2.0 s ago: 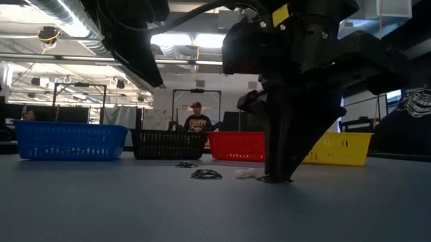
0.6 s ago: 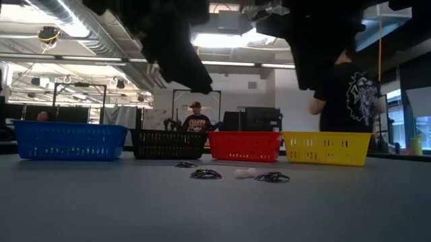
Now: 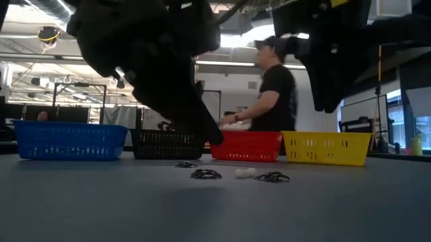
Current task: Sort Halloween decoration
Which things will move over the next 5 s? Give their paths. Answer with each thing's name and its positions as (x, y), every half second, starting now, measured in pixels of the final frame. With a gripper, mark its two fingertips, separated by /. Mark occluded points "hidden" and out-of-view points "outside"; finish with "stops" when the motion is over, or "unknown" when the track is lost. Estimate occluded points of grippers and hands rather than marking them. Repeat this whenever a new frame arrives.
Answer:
robot's left gripper: (222, 138)/(220, 135) (217, 162)/(218, 159) (213, 178)/(214, 181) (209, 182)/(209, 183) (209, 161)/(208, 160) (208, 155)/(207, 154) (209, 161)/(208, 160) (223, 149)/(222, 143) (211, 161)/(206, 159) (212, 182)/(208, 186) (205, 183)/(202, 189)
robot's right gripper: (327, 112)/(320, 111) (320, 113)/(313, 112) stops

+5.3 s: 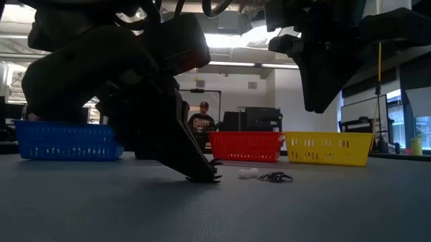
black toy spider: (205, 171) (186, 142) (175, 124) hidden hidden hidden hidden hidden hidden hidden hidden
robot's left gripper: (202, 185)/(201, 187) (200, 176)/(200, 176) (173, 98)/(173, 98) (167, 107)/(167, 107) (165, 113)/(166, 113) (167, 112)/(169, 112) (175, 73)/(176, 69) (165, 43)/(164, 36) (168, 37)/(168, 30) stops
robot's right gripper: (317, 113)/(310, 112) (317, 113)/(310, 112) (316, 113)/(309, 111) (315, 113)/(308, 111) (310, 112)/(304, 111) (279, 103)/(273, 102) (260, 96)/(254, 94) (251, 89)/(236, 92) (245, 153)/(231, 148) (245, 170)/(231, 162) (248, 183)/(233, 177)

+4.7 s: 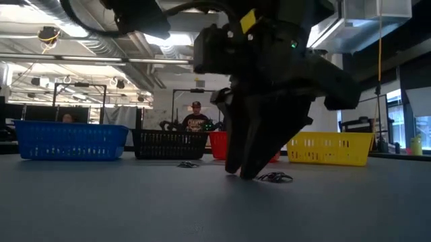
small white toy bone: (247, 173) (248, 173) (248, 173) (249, 173) (263, 157) (255, 140) (234, 122) (229, 123) hidden hidden hidden
robot's left gripper: (169, 37)/(169, 29) (169, 37)/(169, 29) (169, 37)/(169, 29) (169, 37)/(169, 29) (169, 36)/(170, 28) (169, 36)/(170, 28) (170, 35)/(171, 27) (170, 35)/(171, 27) (170, 35)/(170, 27) (179, 46)/(179, 37) (202, 95)/(202, 88)
robot's right gripper: (245, 181)/(231, 174) (247, 183)/(234, 177) (242, 181)/(239, 180) (241, 181)/(240, 180) (254, 154)/(253, 154) (246, 143)/(245, 143) (225, 111)/(225, 111) (227, 119)/(226, 119) (227, 120)/(226, 119) (253, 114)/(248, 111) (278, 64)/(272, 64)

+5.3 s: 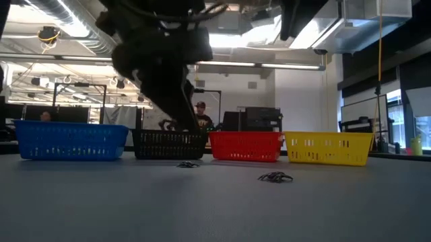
black toy spider: (187, 165) (187, 165) (187, 165) (188, 165) (189, 165) (194, 167) (200, 169) (205, 171) stops
robot's left gripper: (199, 129)/(196, 126) (199, 145)/(194, 146) (202, 146)/(194, 147) (199, 167)/(190, 170) (197, 168)/(192, 170) (195, 169)/(193, 170) (204, 159)/(202, 158) (208, 148)/(206, 145) (211, 149)/(207, 148) (212, 149)/(205, 148) (226, 140)/(219, 140)
robot's right gripper: (291, 39)/(283, 41) (307, 72)/(297, 71) (299, 102)/(289, 99) stops

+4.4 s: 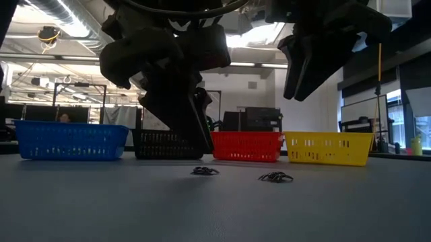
black toy spider: (205, 171) (205, 171) (205, 171) (204, 171) (200, 171) (188, 171) (186, 171) (186, 171) (185, 171) (180, 172) (178, 173)
robot's left gripper: (212, 149)/(205, 148) (224, 142)/(217, 141) (222, 173)/(213, 176) (213, 176)/(207, 178) (208, 177)/(207, 178) (207, 168)/(207, 168) (211, 148)/(211, 148) (201, 153)/(197, 151) (191, 167)/(184, 167) (199, 159)/(192, 156) (197, 154)/(192, 151)

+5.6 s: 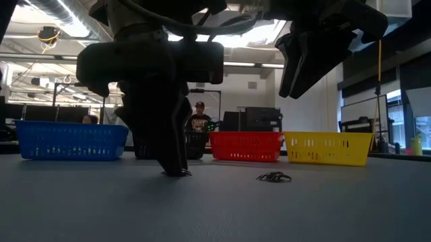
black toy spider: (176, 173) (171, 172) (165, 172) (159, 171) (159, 171) (159, 171) (159, 171) (161, 171) (163, 171) (165, 171) (170, 172)
robot's left gripper: (182, 173)/(176, 176) (177, 176)/(174, 178) (177, 177)/(175, 178) (176, 173)/(176, 173) (182, 153)/(180, 150) (172, 160)/(151, 157) (176, 166)/(133, 171) (176, 169)/(143, 175) (177, 169)/(152, 172) (167, 171)/(154, 172) (194, 158)/(188, 159)

